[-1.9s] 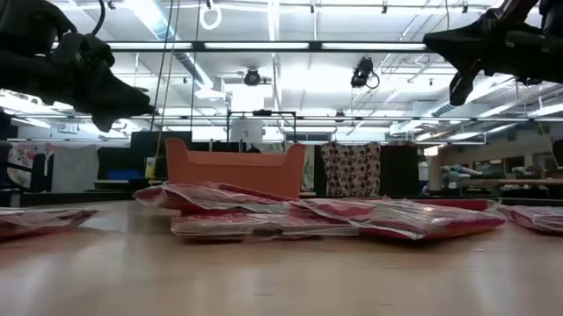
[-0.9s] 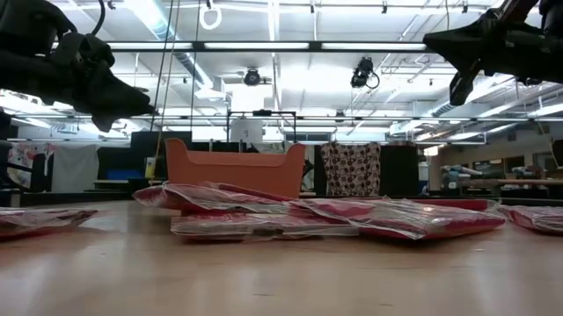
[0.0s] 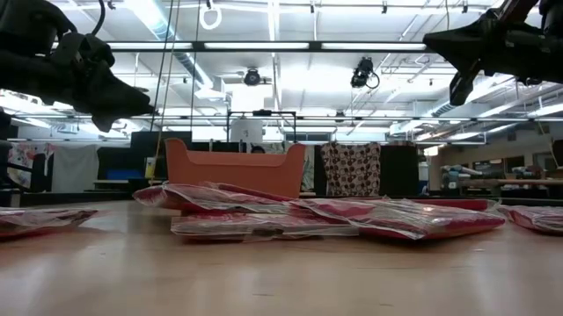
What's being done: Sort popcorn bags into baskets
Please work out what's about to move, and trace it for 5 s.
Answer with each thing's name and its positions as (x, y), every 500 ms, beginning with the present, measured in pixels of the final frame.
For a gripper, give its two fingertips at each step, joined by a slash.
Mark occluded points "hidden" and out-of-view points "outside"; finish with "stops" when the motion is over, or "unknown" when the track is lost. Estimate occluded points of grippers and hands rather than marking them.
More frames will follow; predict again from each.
red popcorn bag: (214, 199) (214, 199) (214, 199) (214, 199) (214, 199) (214, 199) (214, 199) (214, 199) (214, 199) (219, 201) (223, 188)
red popcorn bag: (268, 197) (268, 197) (268, 197) (268, 197) (268, 197) (268, 197) (268, 197) (268, 197) (268, 197) (273, 197) (282, 197)
red popcorn bag: (264, 226) (264, 226) (264, 226) (264, 226) (264, 226) (264, 226) (264, 226) (264, 226) (264, 226) (261, 226) (252, 225)
robot's left gripper: (153, 109)/(151, 101) (159, 87)/(159, 77) (159, 70)/(158, 57) (146, 18)/(140, 4) outside (200, 18)/outside (151, 104)/(115, 82) (191, 158)/(152, 175) (186, 175)/(152, 192) (180, 200)/(143, 222) (182, 202)/(166, 214)
robot's right gripper: (423, 39)/(422, 41) (423, 39)/(422, 41) (423, 39)/(422, 41) (427, 28)/(426, 30) (430, 22)/(429, 24) (421, 38)/(420, 39) (419, 42)/(418, 43) (418, 42)/(418, 44) (417, 48)/(417, 49) stops

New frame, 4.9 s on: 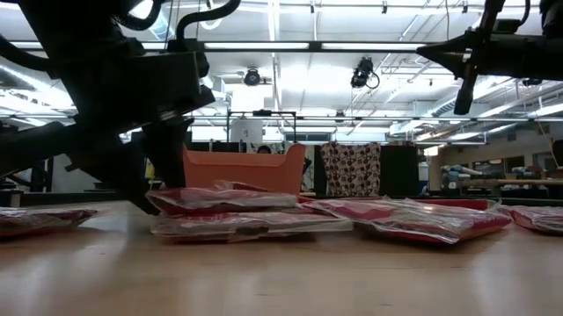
red popcorn bag: (223, 200) (223, 142) (226, 94) (237, 107) (229, 159) hidden hidden hidden hidden hidden hidden
red popcorn bag: (280, 197) (290, 200) (299, 202) (299, 202) (299, 202) (299, 202) (299, 202) (299, 202) (300, 202) (300, 200) (298, 195)
robot's left gripper: (184, 201)/(162, 216) (181, 169)/(179, 170) (209, 69)/(208, 68) (236, 97)/(236, 97) (215, 164)/(216, 164) (215, 175)/(216, 176) (239, 136)/(240, 137) (262, 122)/(258, 118) (280, 164)/(262, 176) (268, 190)/(252, 208) (270, 192)/(260, 205)
robot's right gripper: (416, 51)/(416, 52) (416, 52)/(416, 53) (413, 58)/(413, 59) (411, 65)/(411, 66) (411, 65)/(411, 66) (411, 65)/(411, 66) (411, 64)/(410, 65) (411, 61)/(410, 63) (408, 72)/(407, 75) stops

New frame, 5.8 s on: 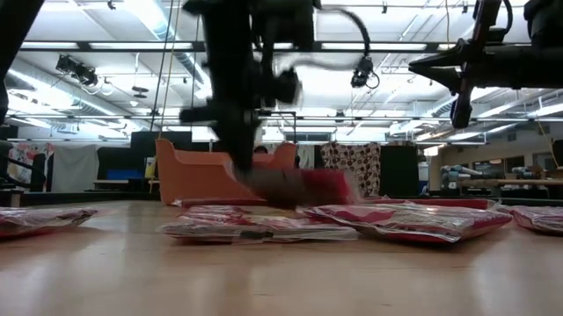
red popcorn bag: (295, 187) (262, 146) (237, 134) (226, 161) hidden hidden hidden hidden hidden hidden hidden
red popcorn bag: (236, 205) (236, 205) (236, 205) (236, 205) (236, 205) (236, 205) (236, 205) (236, 205) (236, 205) (233, 203) (224, 161)
robot's left gripper: (248, 169)/(248, 170) (223, 80)/(223, 80) (202, 130)/(202, 130) (197, 157)/(197, 159) (224, 145)/(225, 143) (245, 133)/(242, 134) (241, 172)/(240, 184) (240, 189)/(240, 205) (239, 201)/(239, 215) (236, 209)/(236, 212) (228, 157)/(228, 158)

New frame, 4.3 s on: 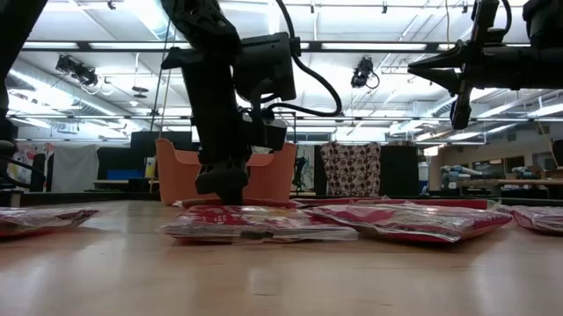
red popcorn bag: (236, 205) (228, 187) (221, 129) (223, 110) hidden hidden hidden hidden hidden hidden hidden
robot's left gripper: (239, 206)/(239, 214) (233, 192)/(233, 193) (218, 106)/(218, 106) (228, 110)/(228, 111) (221, 172)/(221, 173) (218, 161)/(215, 170) (225, 134)/(223, 124) (121, 147)/(101, 130) outside outside outside

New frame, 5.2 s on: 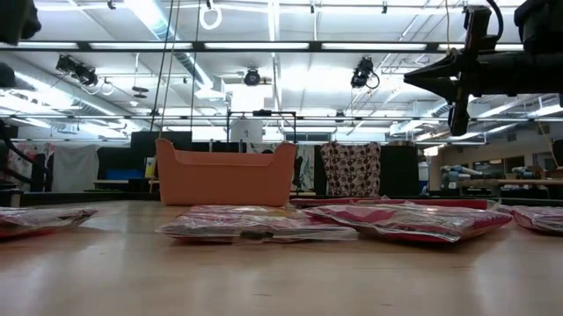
red popcorn bag: (35, 222) (35, 219) (45, 199) (90, 136) (199, 99) (227, 145) hidden hidden hidden hidden hidden
robot's left gripper: outside outside outside (54, 101)/(53, 101) (204, 77)/(204, 77) (225, 134)/(225, 134) (217, 149)/(217, 153) (236, 118)/(234, 109) (231, 112)/(233, 102) (210, 92)/(212, 84) (225, 62)/(227, 53)
robot's right gripper: (404, 76)/(403, 80) (404, 77)/(403, 80) (404, 77)/(403, 80) (403, 83)/(403, 86) (404, 84)/(404, 87) (405, 87)/(405, 90) (402, 87)/(402, 91) (397, 113)/(398, 116) (427, 151)/(421, 155) (417, 189)/(410, 184) (418, 219)/(412, 210)

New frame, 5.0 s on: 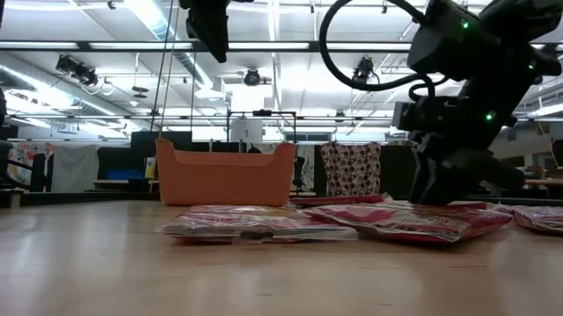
red popcorn bag: (422, 210) (416, 199) (402, 184) (399, 203) (397, 205) (395, 206) (393, 207) (386, 192) (369, 174) (355, 161) (342, 151)
red popcorn bag: (409, 222) (409, 222) (409, 219) (408, 213) (407, 218) (408, 219) (409, 220) (440, 228) (446, 229) stops
robot's left gripper: (225, 62)/(227, 53) (248, 50)/(250, 40) (286, 82)/(288, 73) (313, 121)/(317, 111) (284, 121)/(286, 112) (271, 94)/(272, 88) (270, 92)/(270, 85) (298, 94)/(298, 85) (314, 105)/(318, 86) (310, 141)/(311, 135) (298, 147)/(298, 146)
robot's right gripper: (417, 218)/(411, 209) (413, 206)/(412, 205) (386, 131)/(386, 131) (376, 110)/(376, 110) (434, 144)/(420, 151) (461, 202)/(437, 196) (451, 209)/(440, 204) (446, 178)/(445, 179) (419, 129)/(419, 129) (394, 107)/(394, 107) (377, 87)/(376, 91)

